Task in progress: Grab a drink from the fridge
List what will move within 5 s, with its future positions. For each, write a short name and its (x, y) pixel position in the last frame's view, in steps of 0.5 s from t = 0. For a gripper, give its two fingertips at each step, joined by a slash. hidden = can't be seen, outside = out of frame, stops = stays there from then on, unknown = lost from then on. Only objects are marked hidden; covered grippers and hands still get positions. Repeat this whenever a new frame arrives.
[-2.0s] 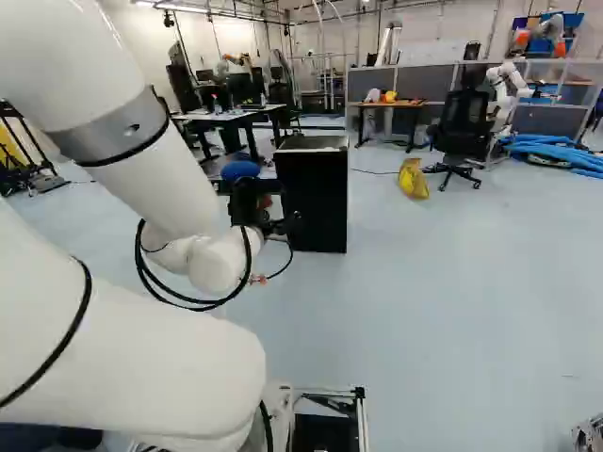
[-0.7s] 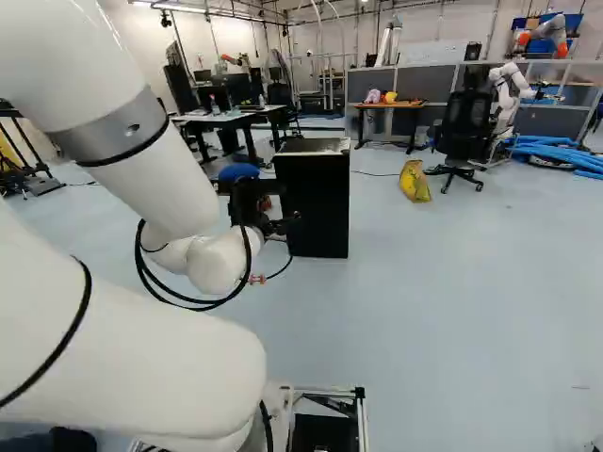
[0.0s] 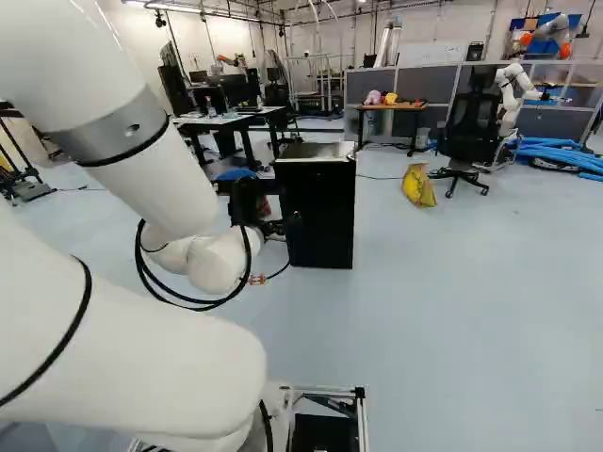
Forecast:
black mini fridge door: (317, 215) (319, 220) (323, 228) (326, 235) (329, 242) (327, 248) (331, 253) (336, 256) stops

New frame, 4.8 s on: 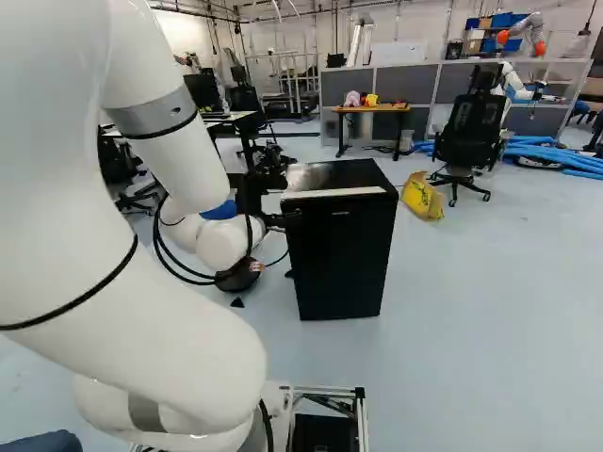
gripper: (284, 184)/(301, 212) (286, 186)/(303, 213) (288, 189)/(305, 216) (288, 194)/(306, 218) (286, 198)/(305, 218) (284, 201)/(305, 218) stops

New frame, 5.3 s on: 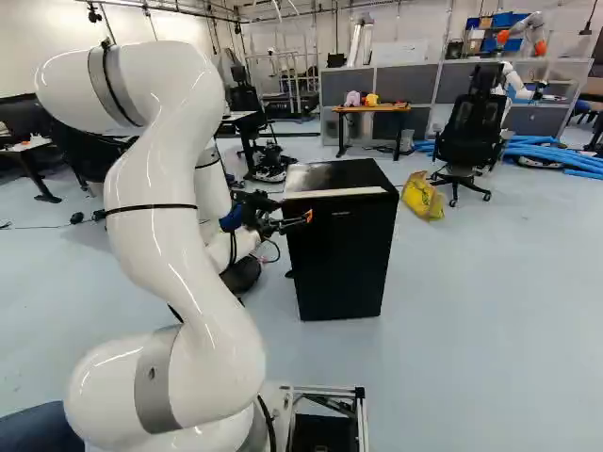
black mini fridge door: (340, 258) (341, 260) (341, 261) (341, 264) (341, 264) (342, 265) (342, 268) (344, 272) (346, 276) (350, 281) (354, 284)
gripper: (284, 203)/(312, 213) (285, 204)/(313, 215) (286, 205)/(314, 217) (286, 207)/(313, 220) (285, 210)/(312, 223) (285, 213)/(313, 226) (289, 215)/(316, 230) (293, 221)/(319, 238) (299, 227)/(324, 247) (307, 235)/(329, 258) (315, 243)/(333, 271)

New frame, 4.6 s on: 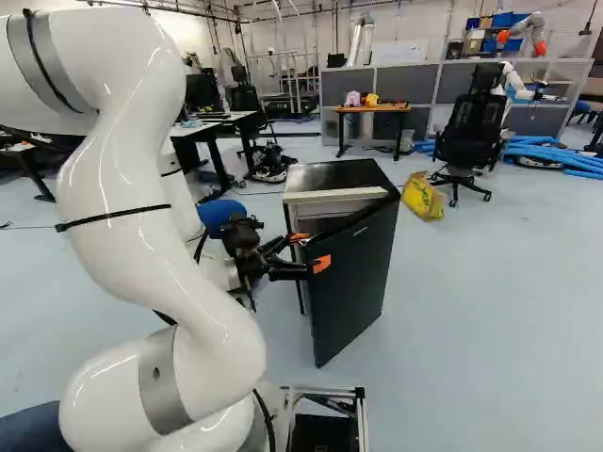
black mini fridge door: (351, 282) (355, 285) (358, 288) (360, 290) (361, 291) (364, 293) (370, 295) (376, 297) (386, 300) (396, 301) (407, 302)
red soda can: hidden hidden hidden (341, 255) (343, 256) (348, 259) (357, 262) (367, 264) (379, 268) (391, 273) (404, 276)
gripper: (309, 236)/(330, 260) (317, 244)/(334, 274) (324, 252)/(337, 286) (330, 257)/(338, 293) (335, 255)/(341, 295) (347, 254)/(349, 296) (362, 256)/(358, 298) (376, 256)/(369, 300) (392, 259)/(378, 303) (408, 263)/(387, 307) (425, 264)/(399, 307)

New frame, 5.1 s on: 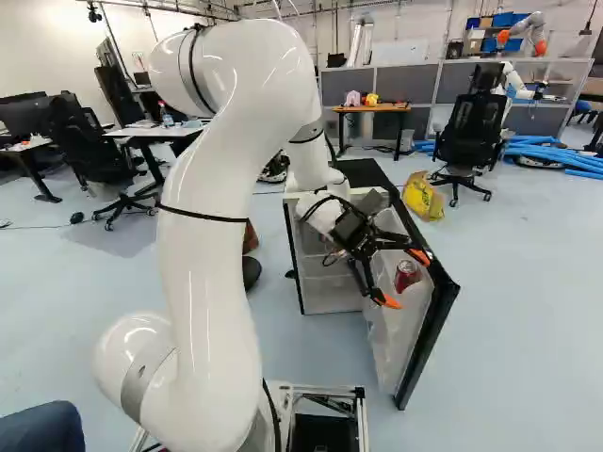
black mini fridge door: (409, 302) (419, 302) (429, 300) (438, 298) (446, 296) stops
red soda can: (406, 277) (419, 278) (434, 276) (447, 274) (458, 270) stops
gripper: (429, 264)/(401, 307) (447, 263)/(415, 304) (465, 256)/(435, 298) (479, 249)/(452, 292) (486, 242)/(464, 285) (480, 239)/(467, 285) (467, 230)/(467, 276) (448, 218)/(465, 260) (421, 211)/(446, 248) (394, 210)/(421, 242) (376, 212)/(397, 242)

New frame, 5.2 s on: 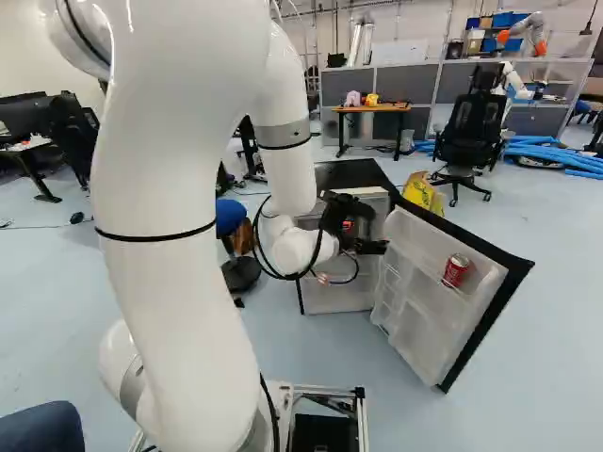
gripper: (371, 212)/(388, 243) (359, 214)/(369, 247) (340, 218)/(360, 246) (325, 222)/(353, 245) (323, 225)/(355, 245) (326, 227)/(357, 245) (329, 228)/(359, 245) (331, 229)/(362, 244) (334, 228)/(364, 241) (336, 227)/(365, 239) (336, 225)/(365, 236)

